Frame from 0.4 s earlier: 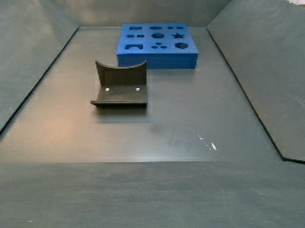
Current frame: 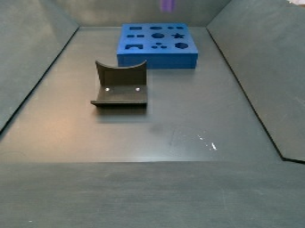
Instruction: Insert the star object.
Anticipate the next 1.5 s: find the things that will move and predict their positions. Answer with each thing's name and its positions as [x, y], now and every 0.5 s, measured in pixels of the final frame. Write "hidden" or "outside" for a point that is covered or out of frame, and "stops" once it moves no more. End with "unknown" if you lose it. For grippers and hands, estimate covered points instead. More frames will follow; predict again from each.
purple star-shaped peg: [167, 5] [178, 16] stops

